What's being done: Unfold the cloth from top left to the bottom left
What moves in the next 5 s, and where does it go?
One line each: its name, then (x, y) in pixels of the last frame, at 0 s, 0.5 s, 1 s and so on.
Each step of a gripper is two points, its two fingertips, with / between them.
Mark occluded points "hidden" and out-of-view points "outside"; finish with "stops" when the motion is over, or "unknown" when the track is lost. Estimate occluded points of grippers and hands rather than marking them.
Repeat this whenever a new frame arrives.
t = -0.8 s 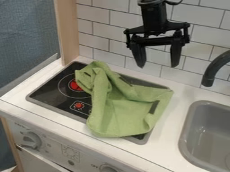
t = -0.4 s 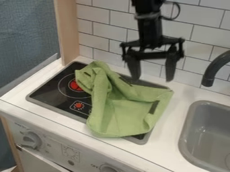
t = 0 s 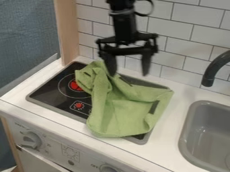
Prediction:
green cloth: (121, 102) (121, 102) (121, 102) (121, 102) (121, 102) (122, 102) (122, 102) (121, 101) (115, 96) (110, 94) (100, 98)
black robot gripper: (112, 75)/(145, 75) (91, 68)/(121, 65) (79, 64)/(104, 60) (78, 71)/(100, 67) (80, 80)/(101, 75) (83, 84)/(101, 78) (89, 83)/(95, 81) (88, 79)/(93, 77) (80, 62)/(87, 60) (68, 53)/(76, 52) (42, 74)/(51, 72)

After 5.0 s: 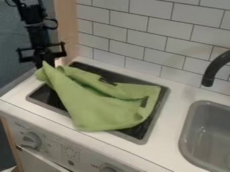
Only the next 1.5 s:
green cloth: (100, 98) (98, 99) (98, 99) (94, 104)
black robot gripper: (42, 74)/(51, 72) (38, 73)/(55, 71) (35, 66)/(61, 61) (34, 53)/(61, 48)

